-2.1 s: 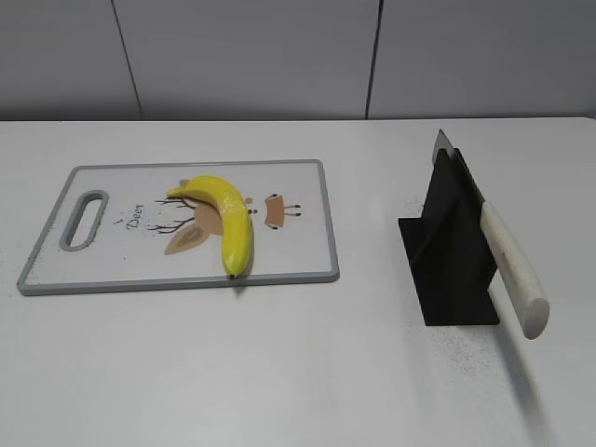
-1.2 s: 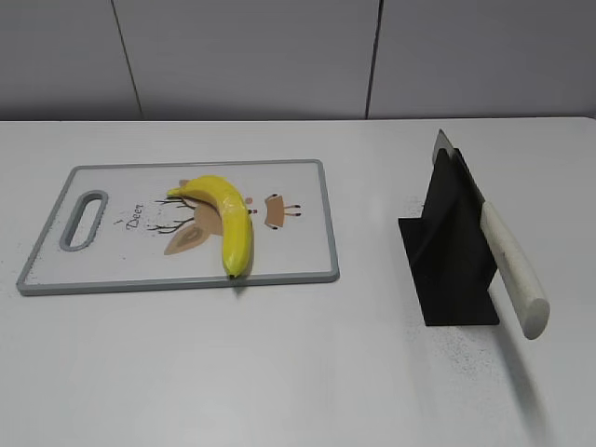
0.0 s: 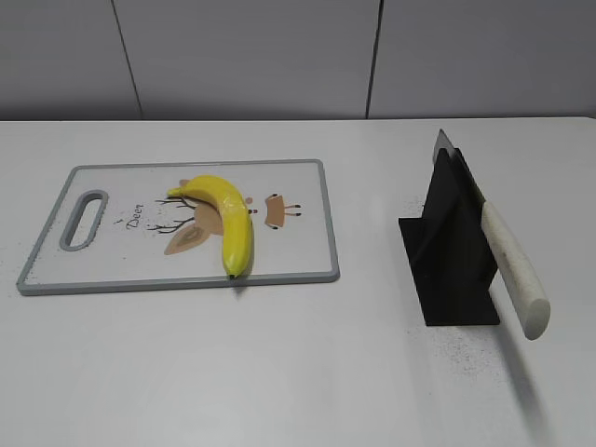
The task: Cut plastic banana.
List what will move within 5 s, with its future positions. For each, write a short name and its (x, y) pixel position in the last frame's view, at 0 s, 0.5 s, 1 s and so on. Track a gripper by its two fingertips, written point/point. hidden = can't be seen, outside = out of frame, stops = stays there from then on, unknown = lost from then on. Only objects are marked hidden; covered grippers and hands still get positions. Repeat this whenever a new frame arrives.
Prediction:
white-handled knife: (488, 226) (488, 226) (488, 226) (488, 226) (488, 226) (488, 227) (488, 227) (494, 216) (511, 170) (501, 119) (478, 87)
robot's right gripper: outside outside (516, 222)/(578, 226) (485, 269)/(545, 272) (479, 274)/(526, 278) (481, 287)/(526, 291) (492, 294)/(516, 297) (497, 285)/(521, 288) (516, 233)/(542, 236) (514, 136)/(539, 139) (514, 131)/(533, 126)

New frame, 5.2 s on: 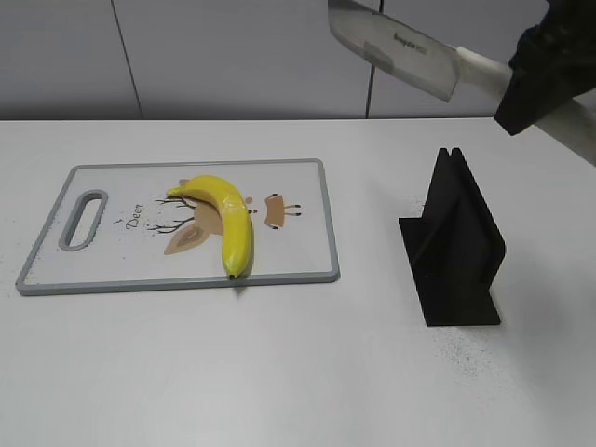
white-handled knife: (471, 77) (374, 54) (324, 59) (302, 80) (279, 102) (257, 124) (256, 126) (266, 184) (268, 193) (259, 154) (258, 129)
robot's left gripper: outside outside outside (101, 14)/(110, 69) (161, 95)/(163, 140) (166, 114)/(166, 132) (168, 129)/(168, 129) (188, 204)/(188, 204) (195, 211)/(195, 211) (183, 183)/(183, 183) (173, 132)/(173, 137)
robot's right gripper: (506, 127)/(522, 120) (431, 94)/(438, 83) (388, 88)/(390, 76) (344, 134)/(342, 122) (337, 132)/(336, 120) (327, 138)/(325, 126) (324, 138)/(322, 126) (325, 203)/(323, 193) (329, 212)/(327, 202) (324, 179)/(323, 168) (326, 139)/(324, 128)

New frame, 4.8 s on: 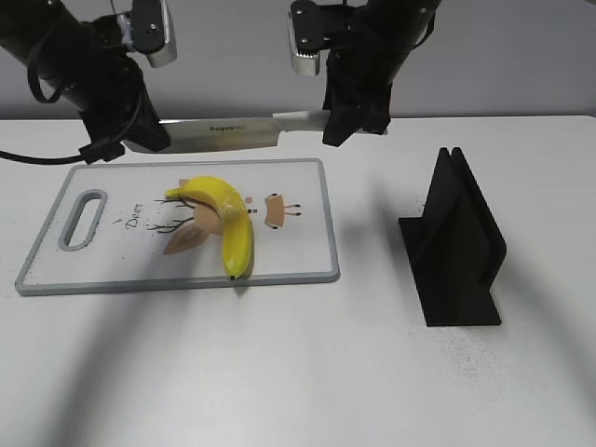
white-handled knife: (253, 131) (262, 127) (298, 79) (341, 7) (440, 16) (519, 62) (554, 131) (540, 154) (528, 154) (520, 156) (519, 156)
robot's left gripper: (174, 146)/(174, 146) (176, 96)/(186, 140) (65, 9)/(114, 46) outside/(25, 125) outside outside outside outside stops
robot's right gripper: (325, 146)/(323, 134) (328, 140)/(326, 128) (342, 105)/(348, 95) (357, 28)/(372, 24) (449, 41)/(470, 38) (562, 86)/(589, 85) (589, 202)/outside (565, 203)/(591, 205) (539, 211)/(563, 212) (518, 215)/(542, 216) (530, 199)/(554, 201)

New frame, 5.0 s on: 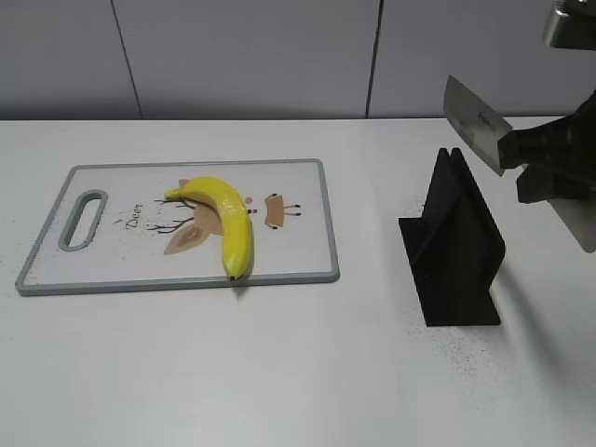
white-handled knife: (520, 156) (513, 162) (507, 165) (505, 166) (495, 198) (488, 213) stops
robot's right gripper: (530, 199)/(554, 201) (521, 204)/(545, 206) (513, 206)/(537, 208) (515, 202)/(539, 204) (504, 245)/(527, 247) (482, 264)/(532, 267) (487, 188)/(558, 185) outside outside stops

